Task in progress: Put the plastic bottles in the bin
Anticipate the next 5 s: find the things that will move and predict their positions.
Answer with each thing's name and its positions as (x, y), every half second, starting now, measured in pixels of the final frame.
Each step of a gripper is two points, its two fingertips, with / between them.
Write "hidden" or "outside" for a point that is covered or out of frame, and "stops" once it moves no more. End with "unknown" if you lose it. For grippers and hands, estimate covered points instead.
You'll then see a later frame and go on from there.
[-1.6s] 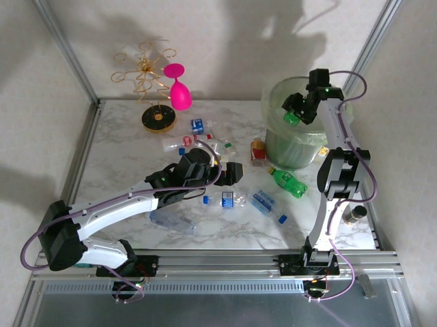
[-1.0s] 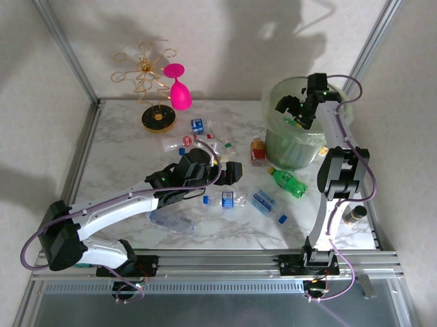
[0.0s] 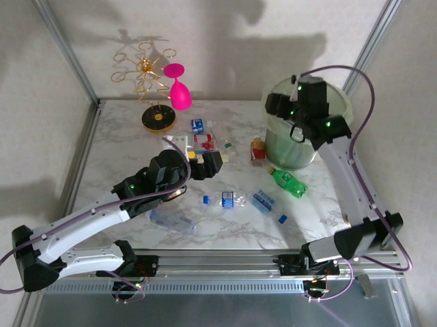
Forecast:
brown coffee bottle: (158, 198) (158, 198) (158, 198) (158, 198) (158, 198) (161, 198) (163, 195) (166, 191) (166, 188) (168, 188) (165, 173)
robot's left gripper: (195, 153)/(219, 152) (156, 157)/(176, 143) (139, 188)/(154, 168) (140, 199)/(151, 180) (142, 204)/(150, 186) (144, 205)/(151, 187) (147, 201)/(153, 187) (150, 197)/(157, 182) (152, 189)/(158, 175) (154, 190)/(162, 177) (151, 172)/(157, 159)
robot's right gripper: (272, 100)/(291, 104) (232, 143)/(249, 135) (224, 164)/(240, 153) (227, 165)/(243, 155) (228, 169)/(244, 159) (227, 170)/(244, 161) (227, 171)/(243, 162) (225, 169)/(241, 160) (225, 169)/(241, 159) (224, 169)/(240, 160) (220, 163)/(238, 153)

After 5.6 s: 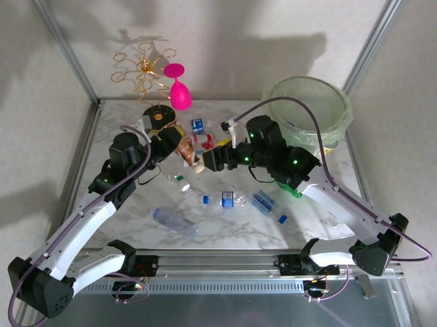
brown coffee bottle: (185, 147) (201, 146) (213, 154) (221, 150) (285, 102) (300, 102) (303, 115) (305, 123) (306, 126) stops
robot's left gripper: (174, 137)/(181, 131) (196, 131)/(199, 130) (210, 138)/(212, 138) (206, 131)/(212, 135) (179, 128)/(199, 127) (185, 145)/(206, 146) (185, 145)/(206, 146) (185, 146)/(205, 146) (184, 146)/(205, 146) (181, 145)/(202, 144) (170, 146)/(191, 141)
robot's right gripper: (202, 156)/(217, 147) (204, 151)/(211, 144) (204, 156)/(207, 151) (212, 149)/(214, 145) (277, 87)/(291, 88) (298, 90)/(311, 92) (297, 111)/(309, 113) (297, 121)/(309, 123) (296, 120)/(313, 123) (298, 102)/(315, 105) (258, 125)/(276, 123)

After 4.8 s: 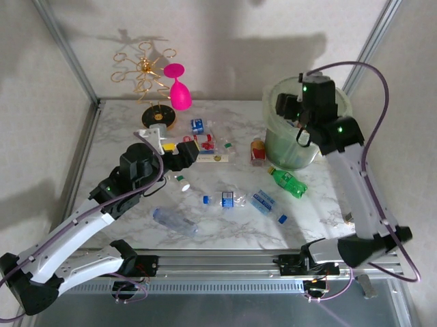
green soda bottle with yellow cap: (289, 183) (289, 183) (289, 183) (289, 183) (281, 183) (275, 183) (263, 164) (259, 136) (287, 103) (309, 94) (308, 106)
robot's left gripper: (175, 144)/(195, 141) (167, 149)/(188, 143) (167, 150)/(188, 143) (168, 150)/(189, 144) (168, 152)/(188, 146) (168, 152)/(189, 146) (167, 148)/(187, 142) (169, 141)/(189, 137) (170, 130)/(191, 127) (180, 146)/(198, 141) (178, 145)/(196, 140)
robot's right gripper: (283, 100)/(301, 103) (249, 158)/(265, 154) (262, 176)/(283, 173) (271, 178)/(293, 175) (272, 183)/(289, 180) (268, 183)/(282, 180) (254, 167)/(267, 164) (244, 134)/(259, 131) (283, 94)/(300, 95) (306, 89)/(320, 92) (300, 103)/(313, 106)

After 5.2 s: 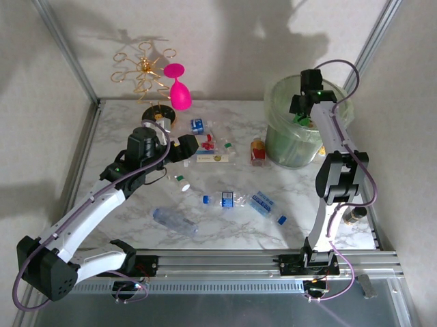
green soda bottle with yellow cap: (305, 112) (299, 120) (297, 122) hidden hidden hidden hidden hidden hidden (296, 123) (296, 123)
clear bottle with green label and white cap: (173, 176) (173, 176) (173, 176) (173, 176) (173, 176) (173, 176) (173, 175) (180, 168) (191, 158) (201, 148) (208, 146)
robot's left gripper: (178, 145)/(196, 140) (177, 145)/(195, 139) (174, 143)/(192, 138) (157, 143)/(176, 132) (150, 160)/(167, 142) (156, 169)/(171, 154) (160, 175)/(172, 163) (158, 166)/(167, 156) (173, 142)/(182, 133) (200, 125)/(205, 120) (214, 123)/(215, 122)
robot's right gripper: (298, 108)/(310, 111) (292, 110)/(310, 113) (298, 99)/(312, 102) (269, 83)/(286, 83) (247, 114)/(265, 112) (251, 124)/(270, 121) (254, 127)/(274, 123) (258, 126)/(278, 123) (245, 129)/(262, 127) (229, 133)/(238, 129) (222, 146)/(221, 140)

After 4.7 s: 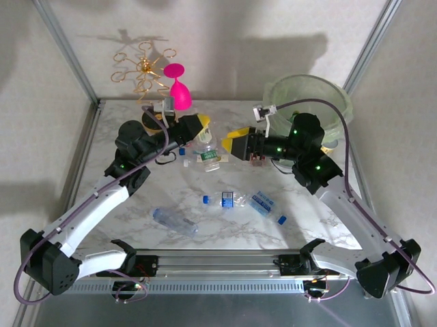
clear bottle with green label and white cap: (206, 144) (210, 147) (214, 151) (230, 143) (263, 119) (296, 95) (300, 106) (302, 113) hidden hidden hidden
robot's left gripper: (207, 122)/(209, 119) (217, 125)/(217, 124) (222, 129)/(223, 129) (222, 131)/(226, 132) (191, 119)/(206, 121) (186, 134)/(208, 134) (186, 146)/(208, 146) (187, 146)/(208, 145) (186, 146)/(208, 144) stops
robot's right gripper: (223, 143)/(227, 137) (219, 147)/(217, 142) (216, 148)/(214, 146) (215, 149)/(214, 147) (257, 111)/(265, 112) (292, 92)/(307, 95) (305, 97)/(319, 99) (302, 124)/(315, 124) (301, 126)/(320, 127) (293, 122)/(314, 125) (284, 112)/(306, 114)

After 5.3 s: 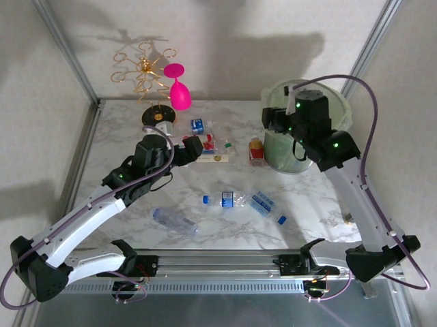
unlabelled bluish clear bottle: (175, 222) (175, 222) (175, 222) (175, 222) (178, 224) (180, 219) (183, 213) (184, 199) (189, 180) (205, 164) (210, 166)
robot's left gripper: (177, 147)/(198, 140) (152, 178)/(166, 158) (143, 203)/(158, 181) (144, 223)/(159, 204) (154, 227)/(166, 210) (162, 216)/(171, 203) (164, 211)/(171, 201) (164, 194)/(171, 185) (172, 168)/(180, 162) (194, 143)/(200, 141) (200, 141)/(203, 141)
robot's right gripper: (267, 112)/(288, 111) (248, 138)/(266, 133) (250, 145)/(267, 141) (251, 149)/(269, 145) (252, 150)/(269, 146) (252, 153)/(270, 150) (253, 154)/(271, 150) (253, 153)/(271, 149) (241, 149)/(255, 143) (221, 158)/(227, 151) (207, 170)/(208, 163)

